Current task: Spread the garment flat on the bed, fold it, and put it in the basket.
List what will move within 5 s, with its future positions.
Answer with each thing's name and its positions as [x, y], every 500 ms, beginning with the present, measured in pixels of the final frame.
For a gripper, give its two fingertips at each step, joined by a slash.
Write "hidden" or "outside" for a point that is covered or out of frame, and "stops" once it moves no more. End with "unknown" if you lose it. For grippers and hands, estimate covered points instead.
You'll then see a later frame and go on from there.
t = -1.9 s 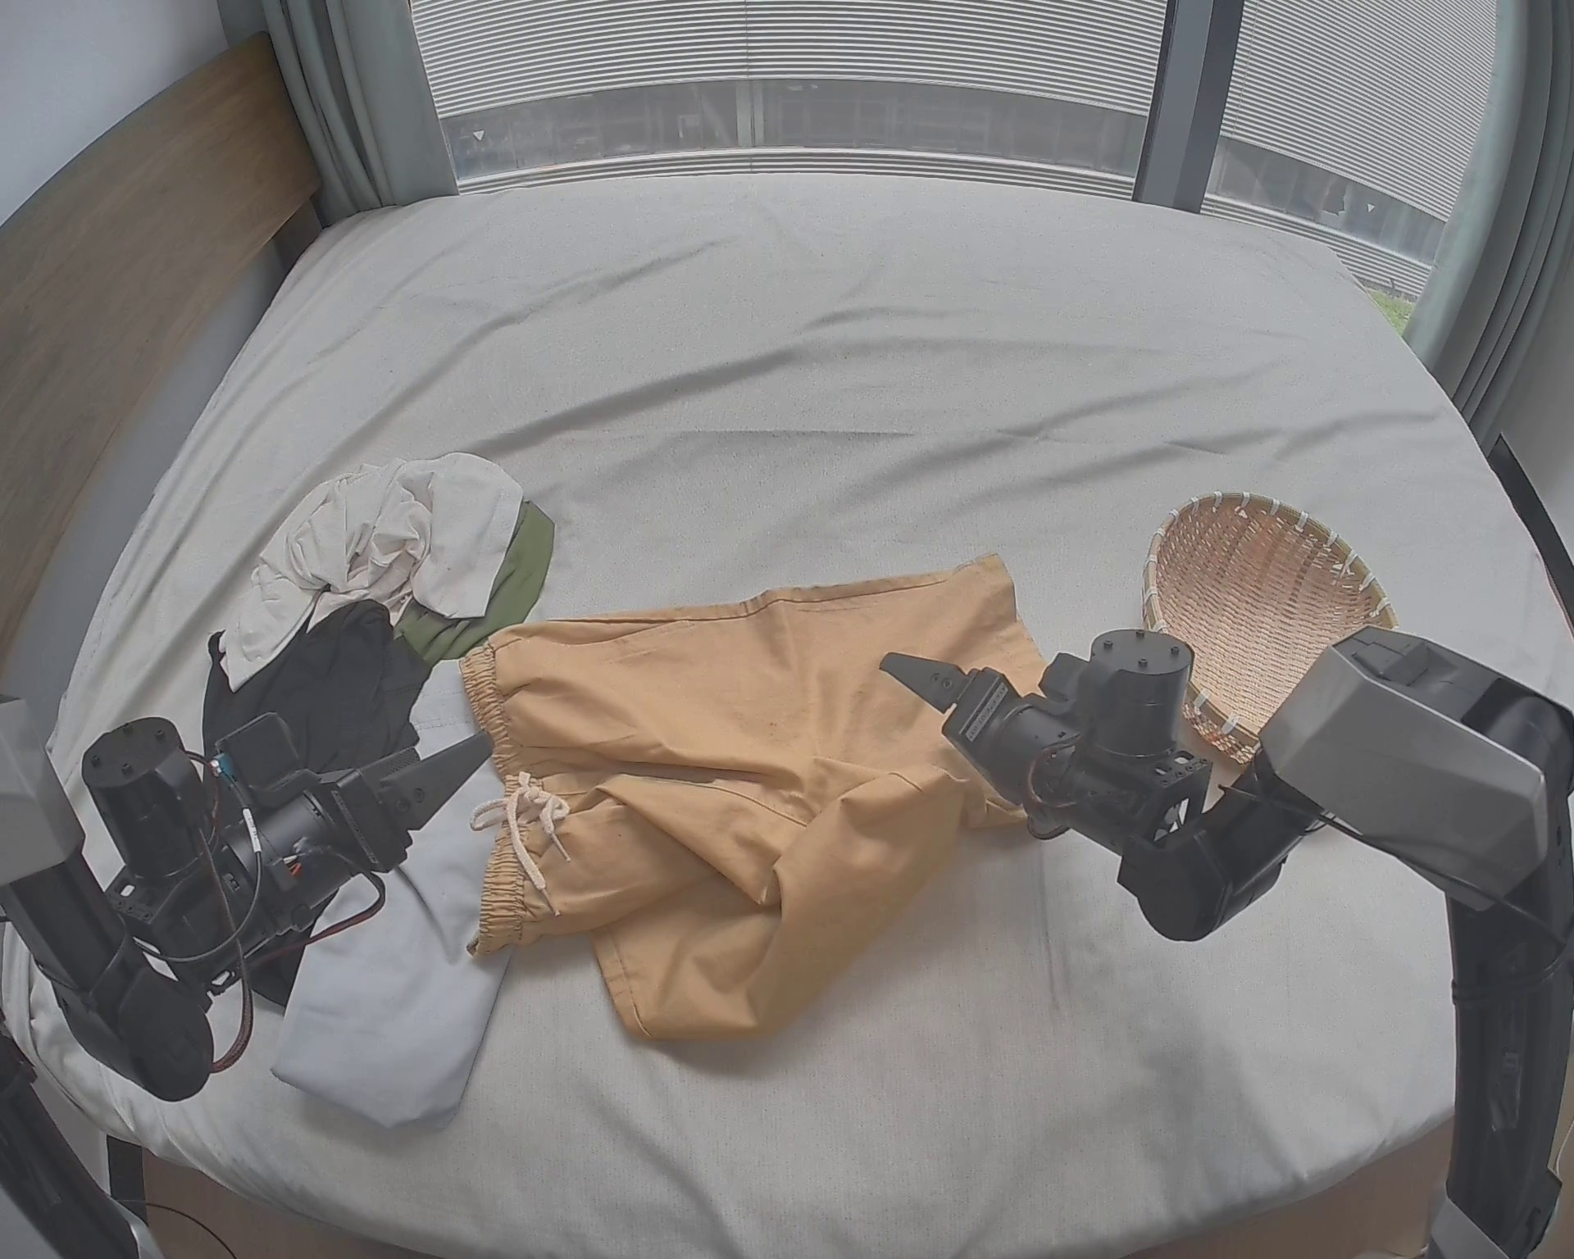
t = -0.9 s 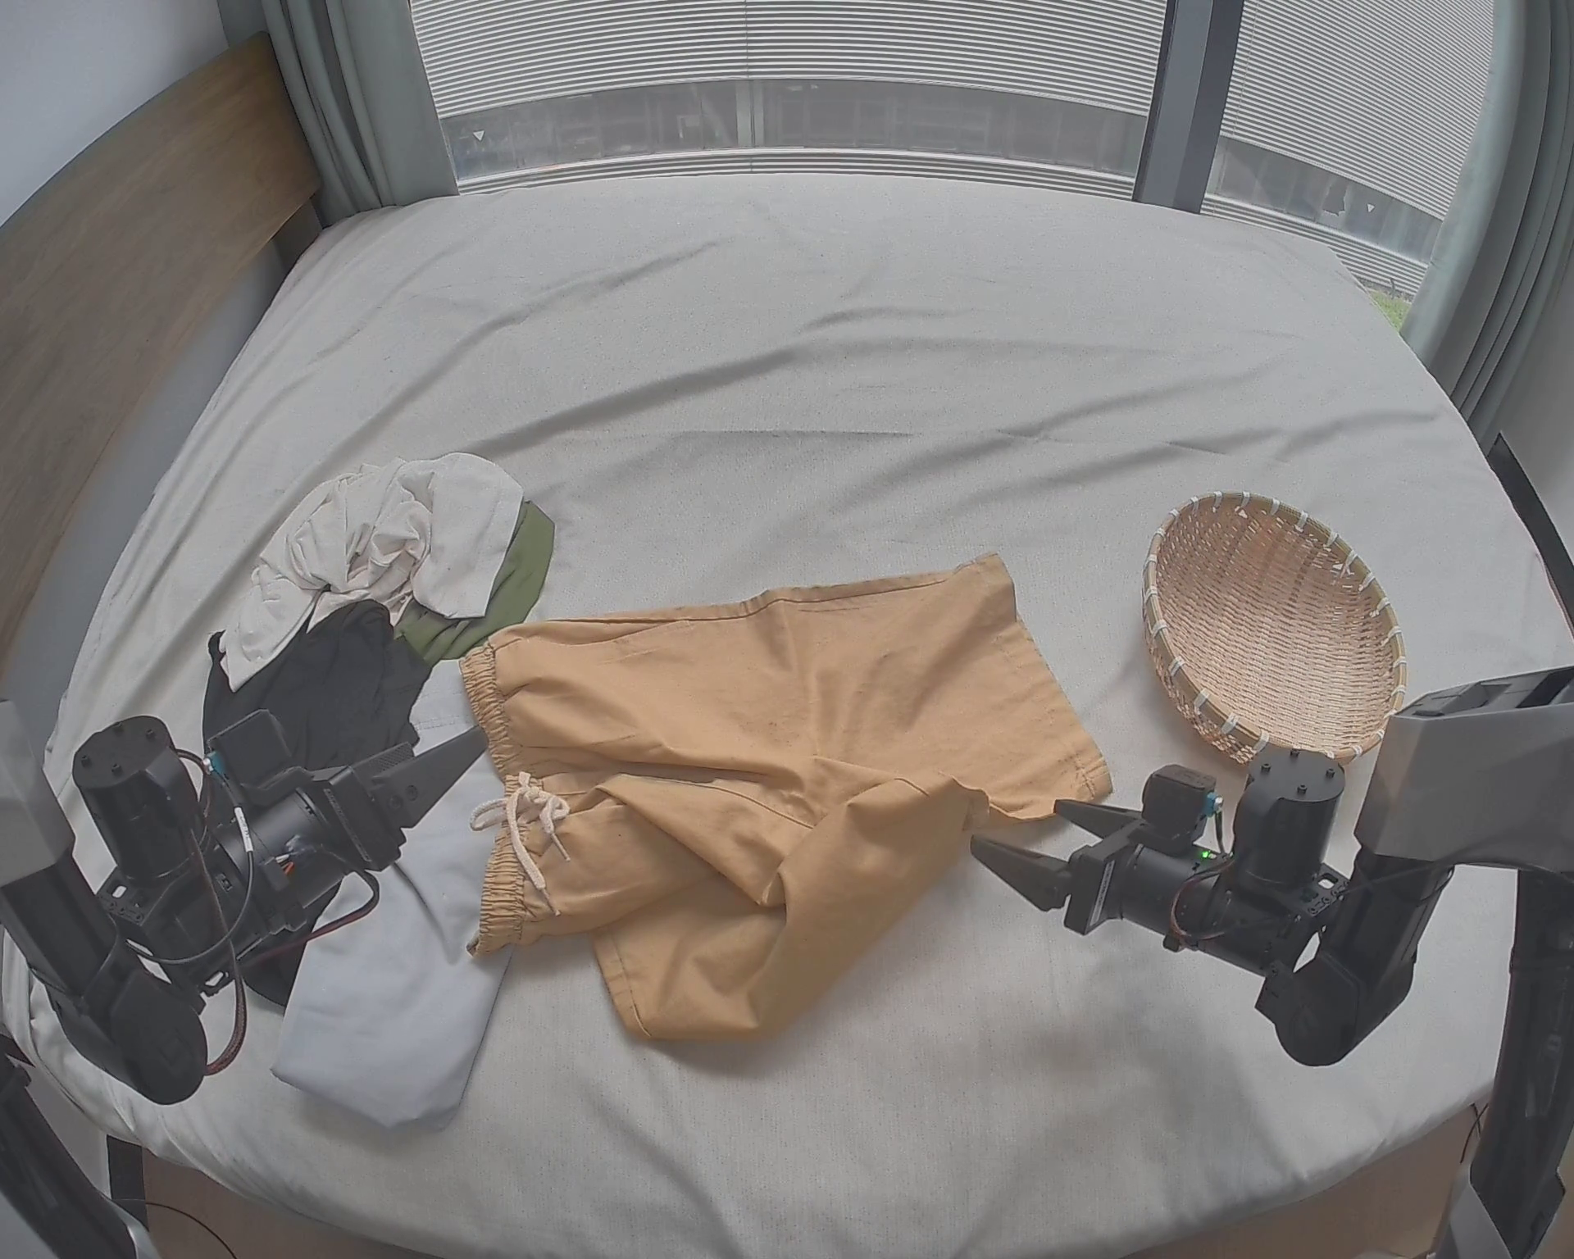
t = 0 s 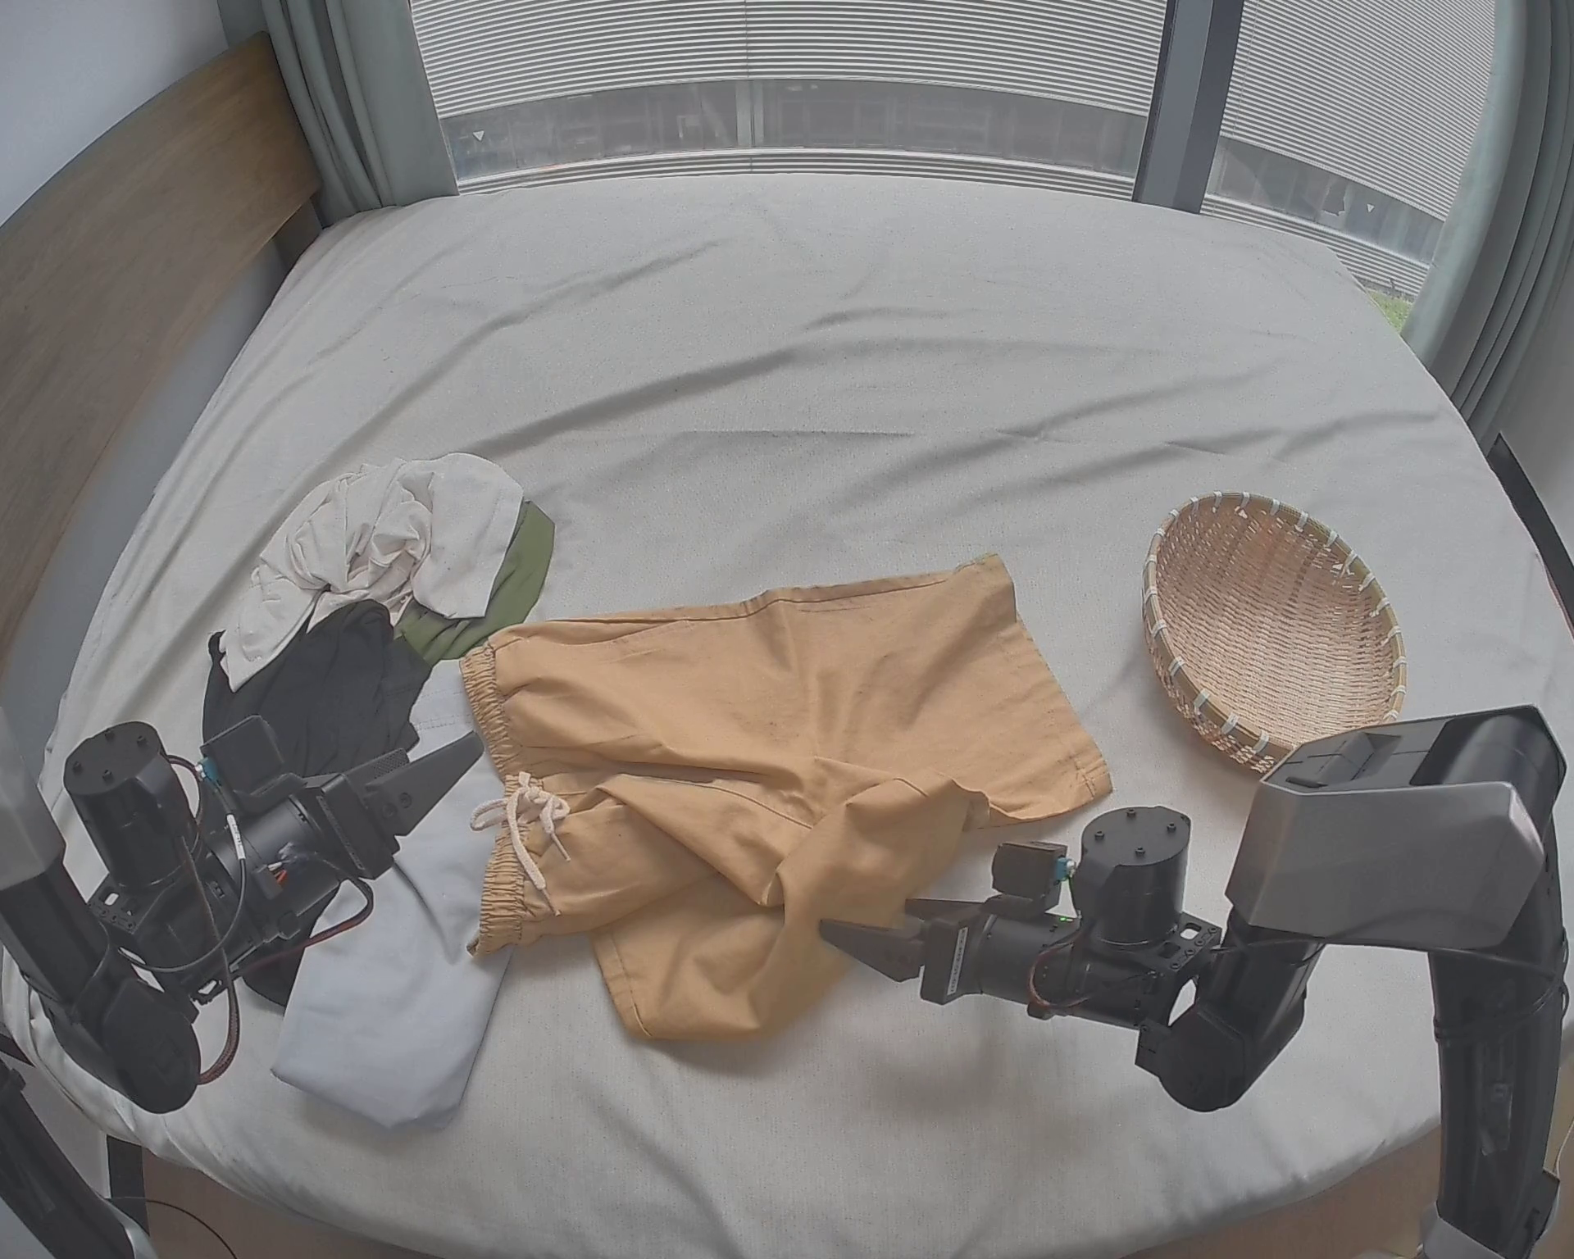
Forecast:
tan shorts: [765, 779] [767, 779] [762, 750] [759, 735] [758, 732] [758, 731] [758, 730] [759, 732] [765, 740] [779, 760] [788, 774]
robot's right gripper: [820, 915]/[903, 896] [824, 907]/[830, 906] [793, 814]/[798, 815] [774, 726]/[781, 729] [766, 655]/[840, 698] [858, 696]/[935, 744] [846, 734]/[923, 784] [882, 743]/[887, 746] [948, 726]/[952, 729] [1027, 742]/[1031, 746] [1058, 786]/[1062, 789]

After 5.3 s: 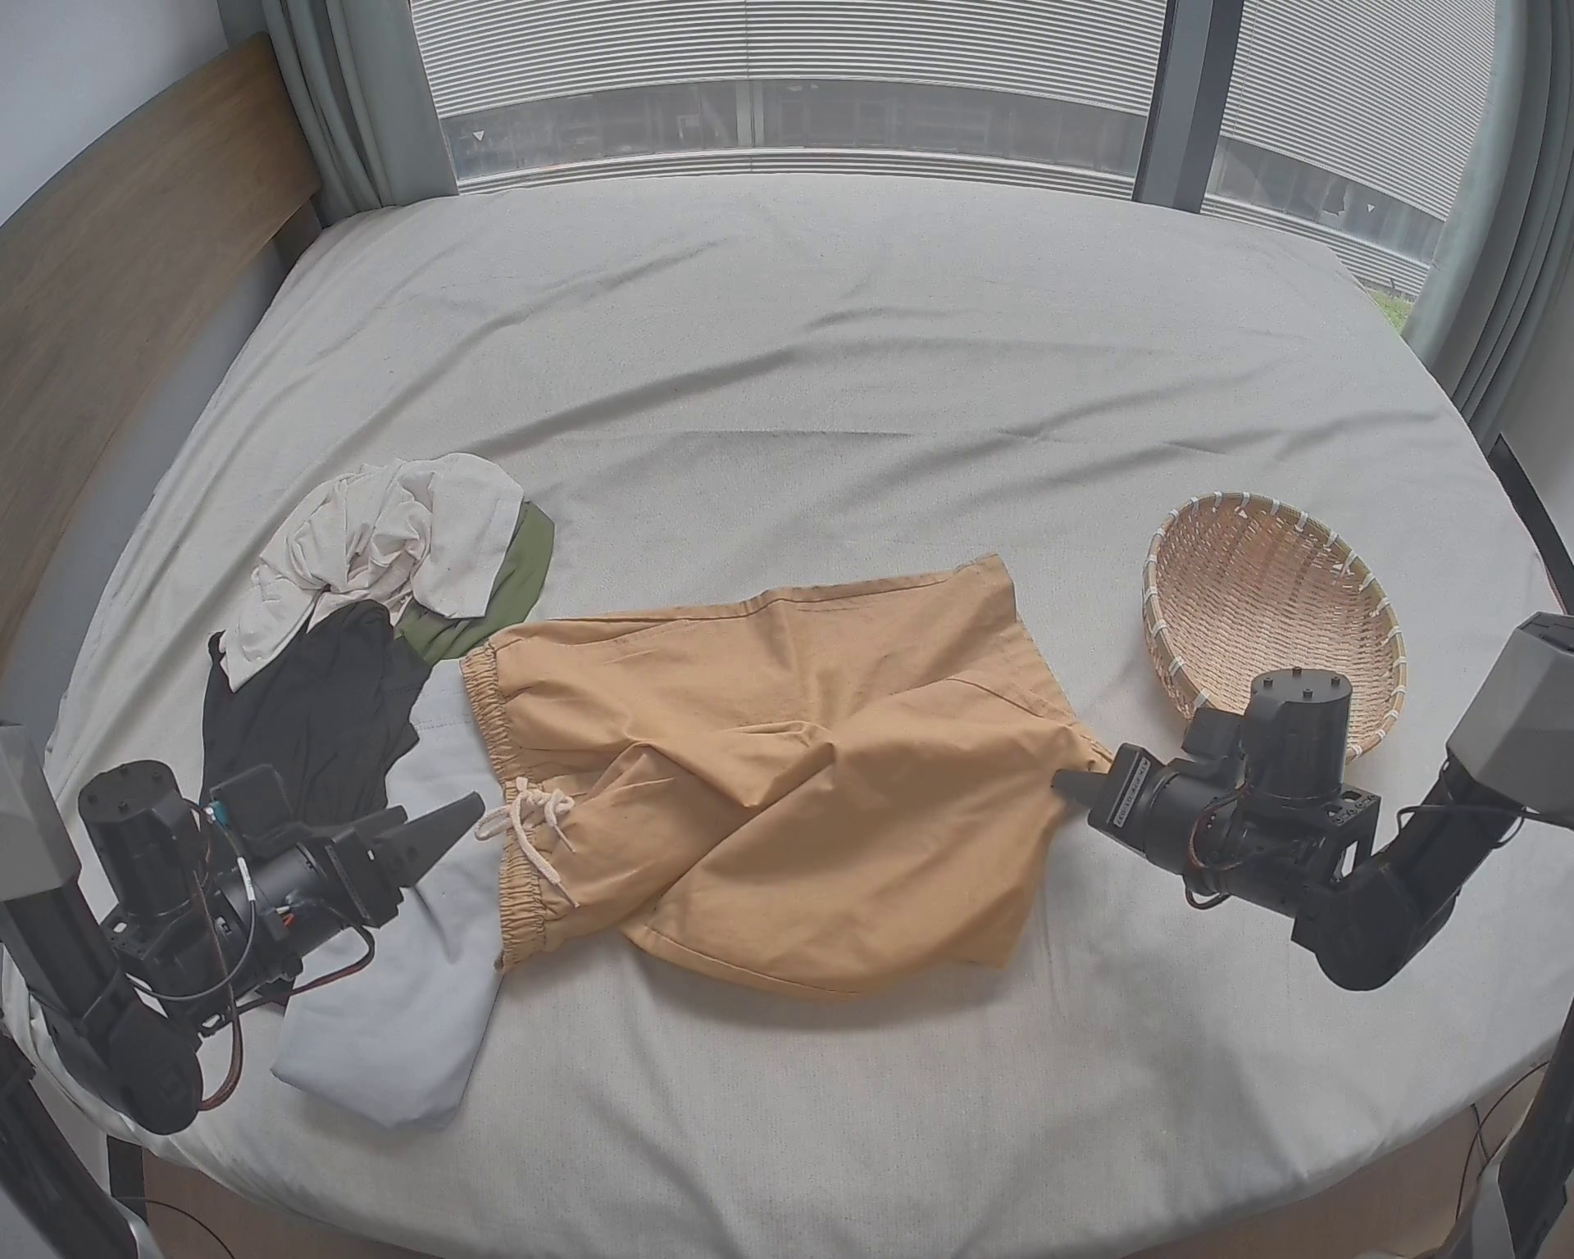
robot's left gripper: [404, 820]/[478, 815] [423, 899]/[504, 906] [451, 954]/[534, 987] [495, 946]/[571, 1001] [543, 953]/[554, 961] [536, 917]/[541, 918] [519, 869]/[524, 870] [513, 858]/[518, 859] [496, 848]/[501, 848] stops
robot's right gripper: [1062, 767]/[1066, 770] [1069, 743]/[1084, 751] [1051, 752]/[1128, 792] [1062, 739]/[1138, 779] [1063, 737]/[1138, 776] [1045, 855]/[1120, 881] [953, 922]/[1031, 932] [917, 934]/[992, 940] [970, 931]/[1029, 940] [998, 968]/[1069, 968] [971, 1008]/[1049, 1007]

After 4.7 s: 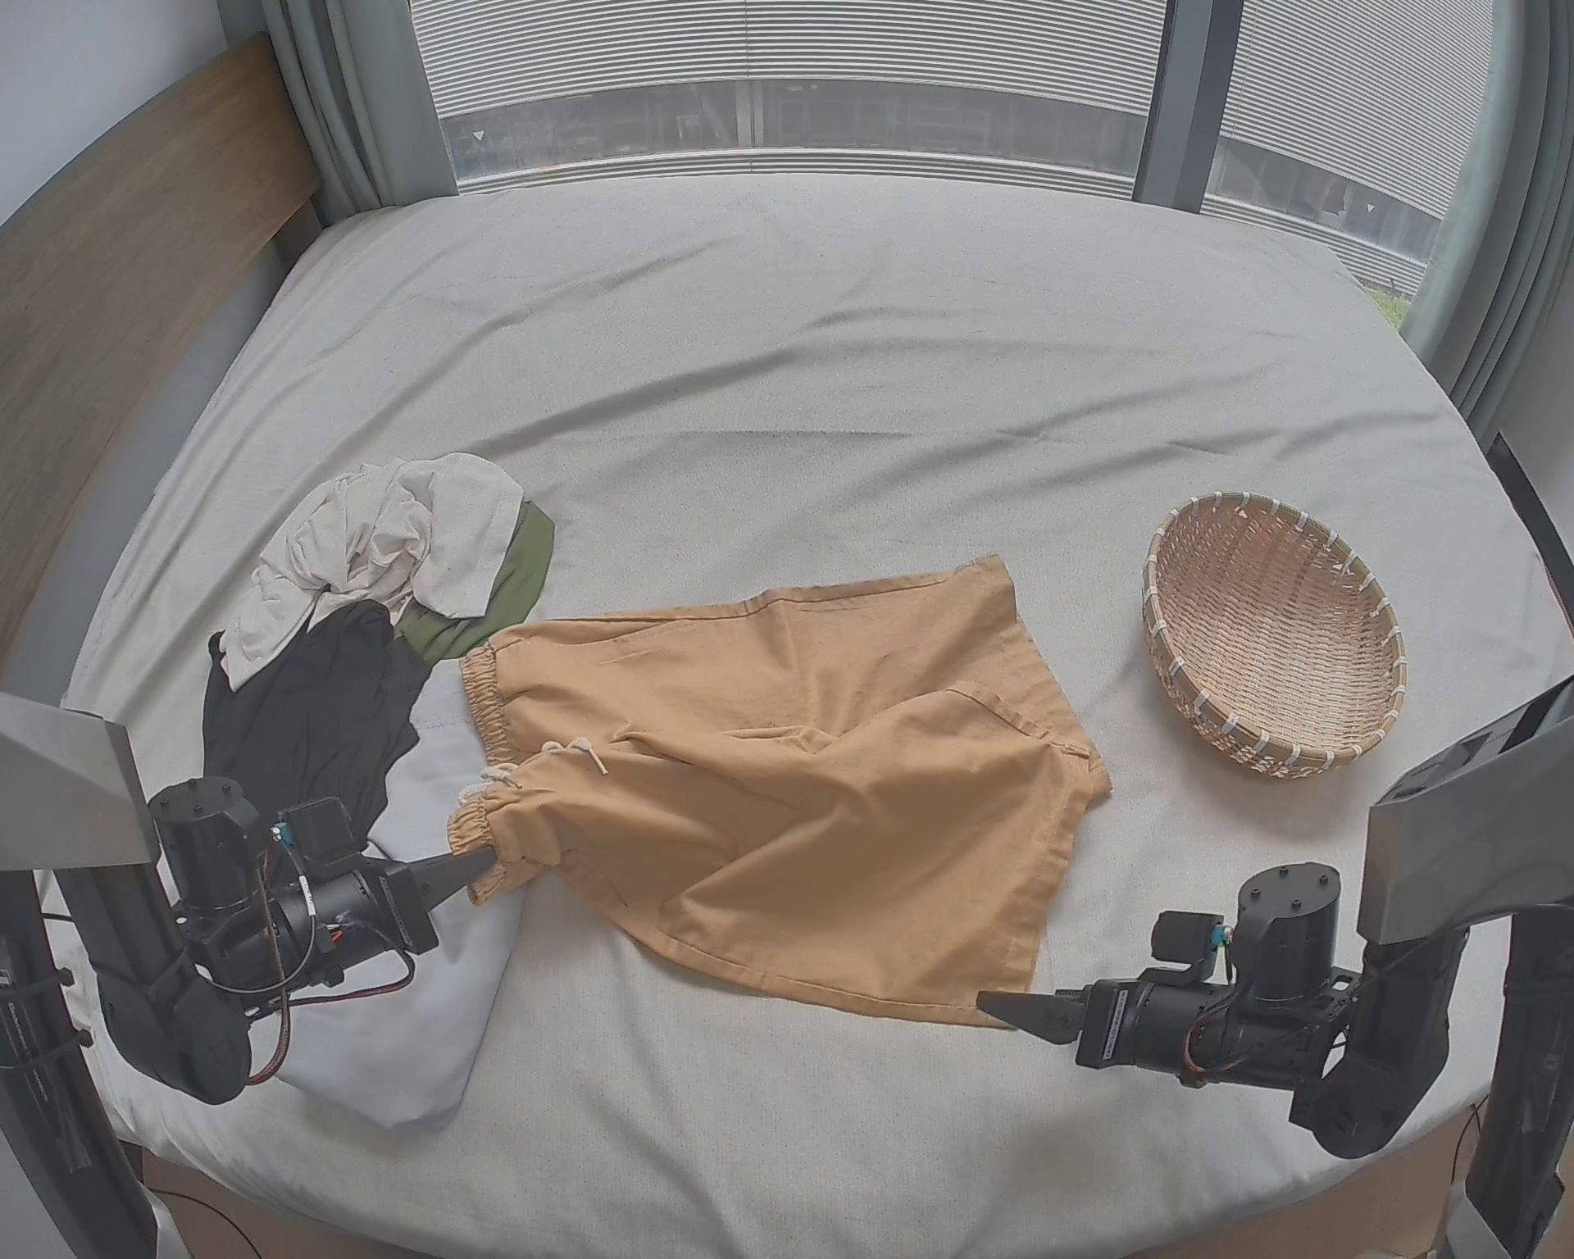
tan shorts: [792, 784] [792, 784] [792, 790] [794, 806] [794, 824] [795, 839] [796, 846] [797, 851] [797, 878] [797, 888] [798, 890]
robot's left gripper: [484, 852]/[489, 852] [486, 855]/[491, 855] [482, 857]/[487, 857] [473, 890]/[478, 890] [470, 998]/[476, 998] [456, 1029]/[461, 1029] [442, 980]/[446, 980] [440, 1003]/[444, 1003] [443, 1056]/[448, 1056] [431, 1068]/[436, 1068] [434, 1092]/[439, 1092]
robot's right gripper: [983, 992]/[1059, 990] [962, 995]/[1037, 1001] [995, 1010]/[1000, 1011] [1049, 1019]/[1054, 1020] [1092, 1045]/[1097, 1046] [1091, 1068]/[1096, 1068] [1108, 1068]/[1113, 1068] [1121, 1071]/[1127, 1071] [1131, 1112]/[1136, 1111] [1162, 1124]/[1167, 1123] [1161, 1119]/[1167, 1118]

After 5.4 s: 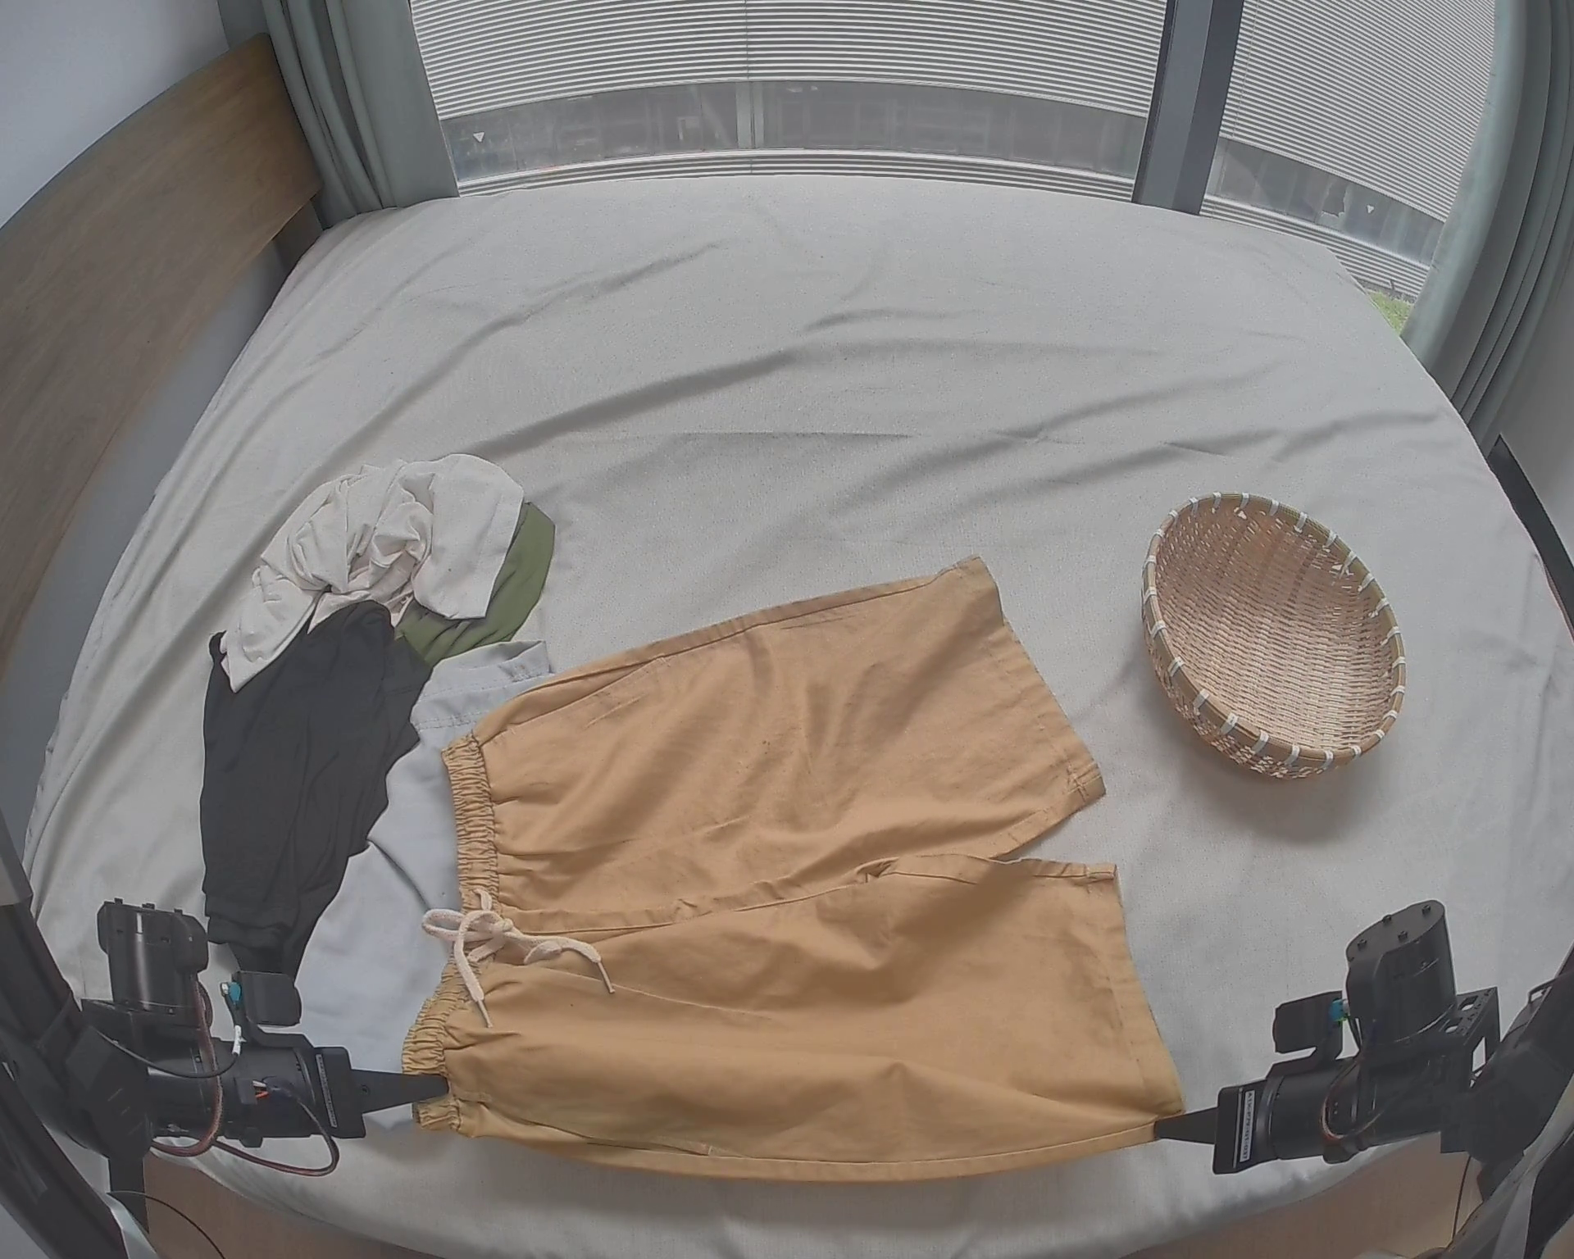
tan shorts: [799, 893] [792, 850] [785, 807] [777, 765] [777, 750] [777, 743] [778, 736] [779, 729] [781, 728] [786, 736] [781, 744]
robot's left gripper: [438, 1085]/[443, 1086] [419, 996]/[422, 997] [387, 890]/[390, 889] [389, 824]/[392, 821] [409, 812]/[411, 807] [405, 737]/[405, 727] [395, 718]/[394, 707] [407, 746]/[406, 736] [411, 767]/[411, 757] [419, 801]/[419, 792] [429, 801]/[429, 792]
robot's right gripper: [1160, 1118]/[1165, 1117] [1141, 1025]/[1146, 1023] [1123, 834]/[1128, 834] [1142, 694]/[1147, 696] [1132, 640]/[1137, 642] [1128, 632]/[1132, 634] [1128, 616]/[1133, 618] [1120, 567]/[1125, 570] [1128, 550]/[1132, 553] [1216, 585]/[1221, 589] [1166, 608]/[1171, 611]

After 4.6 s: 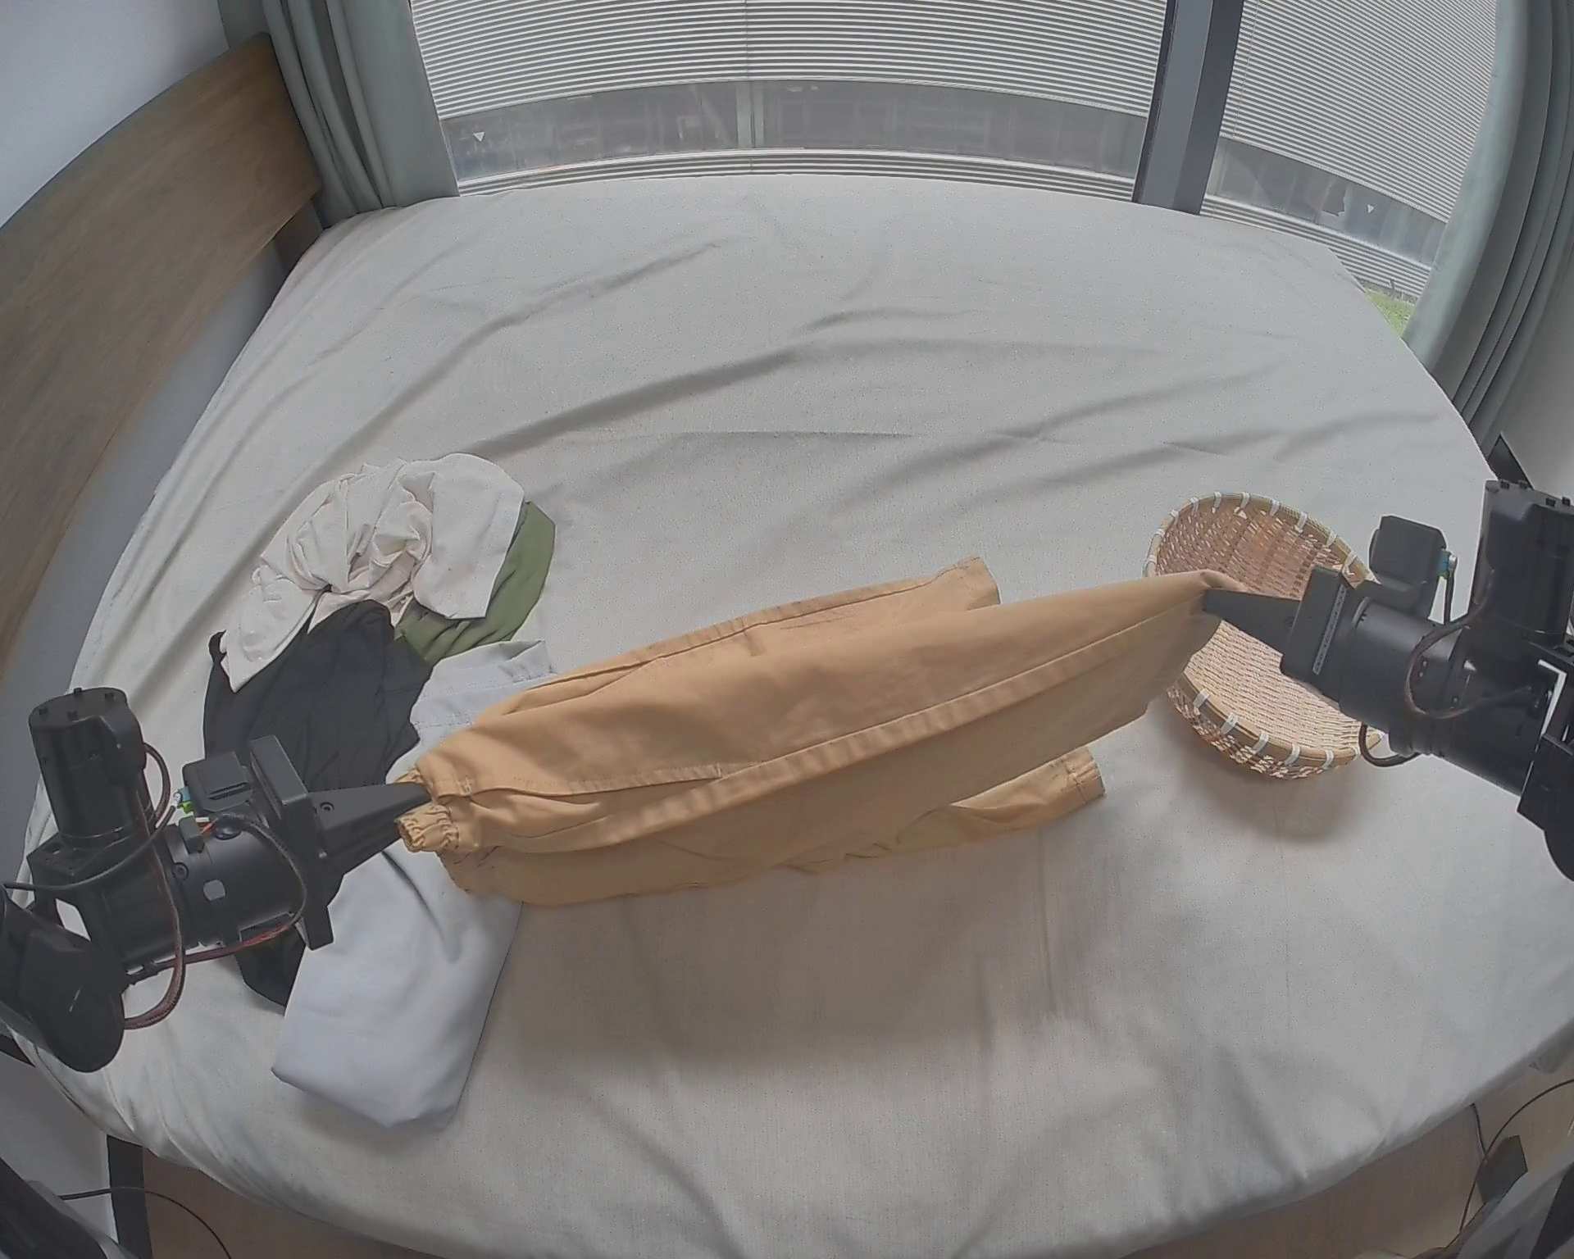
tan shorts: [787, 738] [780, 745] [772, 738] [758, 751] [750, 760] [750, 760] [750, 760] [750, 760] [750, 760] [786, 787] [846, 832]
robot's left gripper: [423, 804]/[423, 794] [425, 792]/[425, 783] [416, 769]/[416, 759] [426, 777]/[427, 767] [416, 800]/[416, 681] [455, 785]/[454, 668] [467, 799]/[472, 689] [465, 842]/[474, 739] [463, 868]/[474, 769] [465, 874]/[478, 776] [491, 893]/[513, 803]
robot's right gripper: [1213, 589]/[1218, 592] [1156, 603]/[1161, 606] [1107, 574]/[1112, 576] [1050, 553]/[1056, 555] [1000, 538]/[1080, 580] [1016, 624]/[1096, 660] [1029, 753]/[1104, 799] [988, 747]/[1055, 808] [986, 715]/[1033, 762] [1032, 787]/[1036, 790] [1127, 866]/[1131, 868]

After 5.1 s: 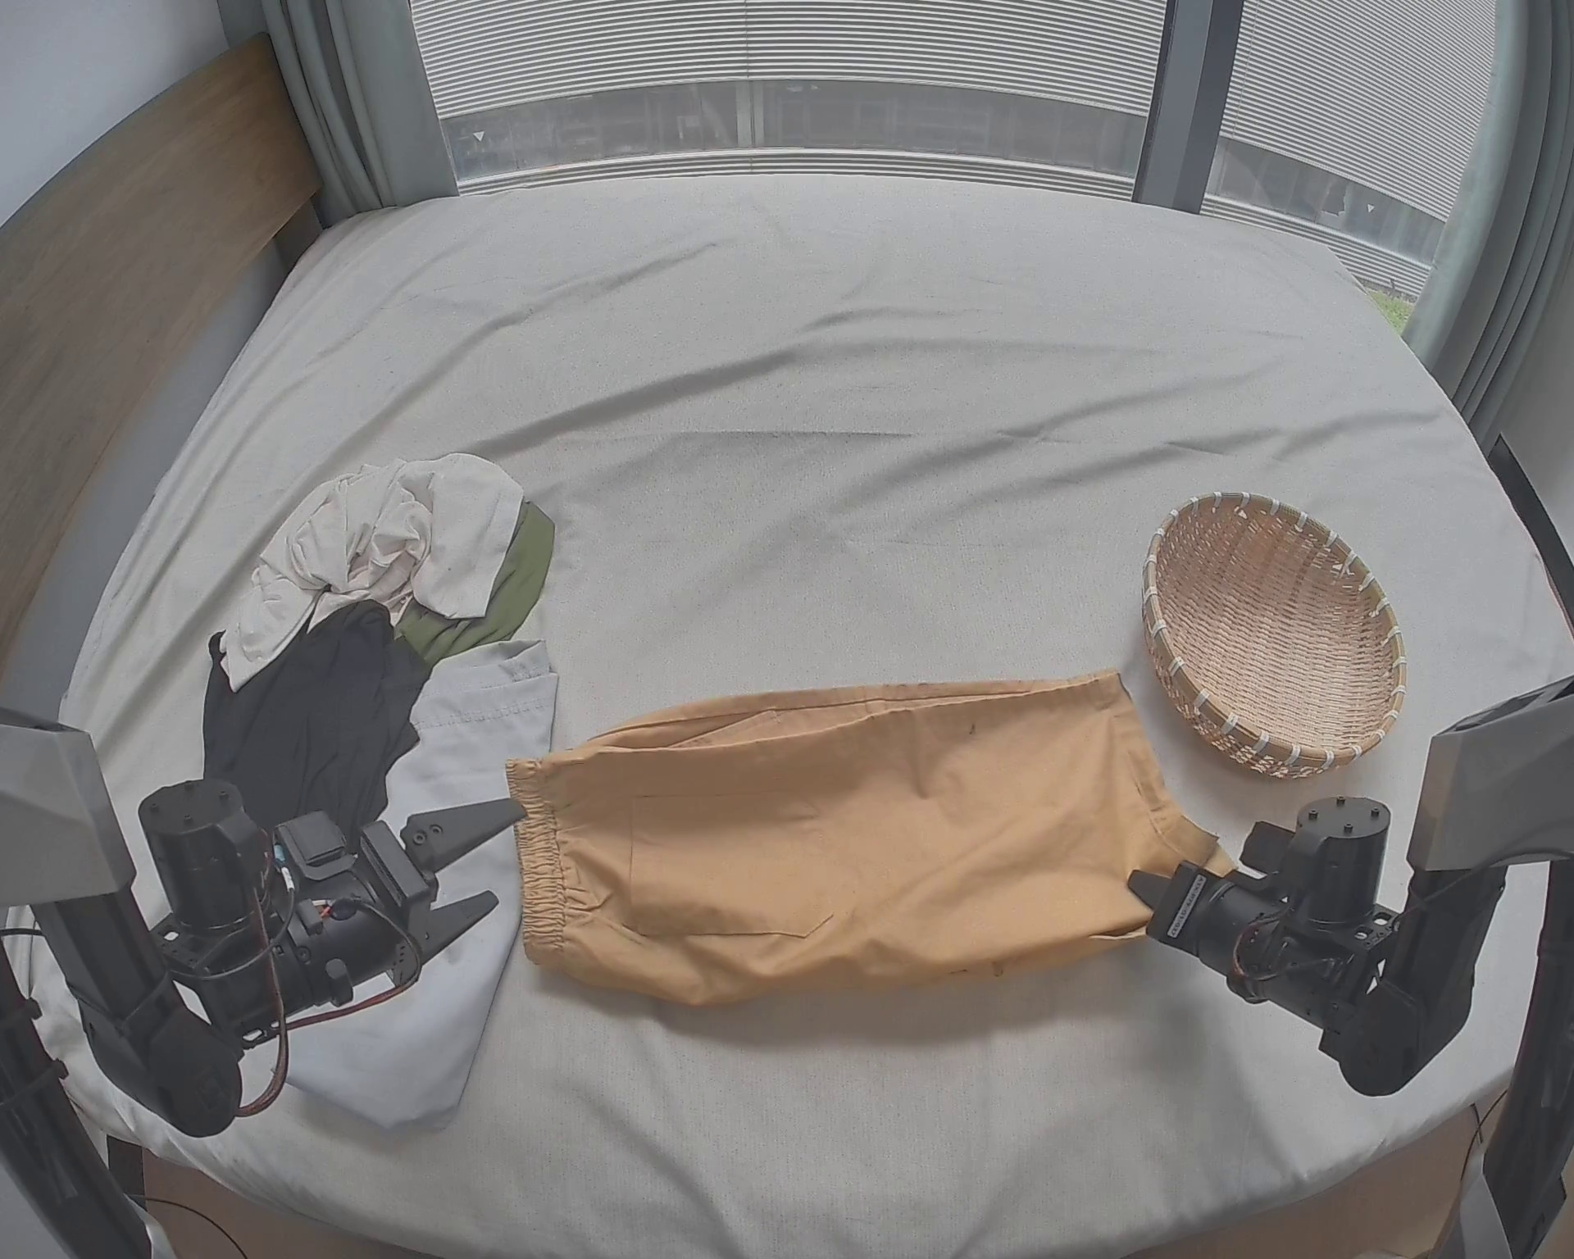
tan shorts: [858, 841] [873, 851] [873, 851] [832, 857] [791, 862] [750, 868] [738, 880] [826, 868] [854, 875] [877, 881] [880, 885]
robot's left gripper: [493, 900]/[525, 821] [519, 943]/[571, 886] [567, 927]/[622, 874] [617, 900]/[660, 861] [587, 866]/[595, 857] [462, 859]/[469, 848] [488, 857]/[498, 846] [656, 822]/[669, 815] [841, 842]/[858, 836] [890, 872]/[907, 868] [856, 862]/[963, 830]
robot's right gripper: [1143, 869]/[1147, 871] [1141, 877]/[1190, 897] [1105, 857]/[1181, 885] [1107, 840]/[1182, 869] [1153, 864]/[1230, 893] [1174, 838]/[1247, 870] [1166, 836]/[1240, 869] [1155, 838]/[1229, 870] stops

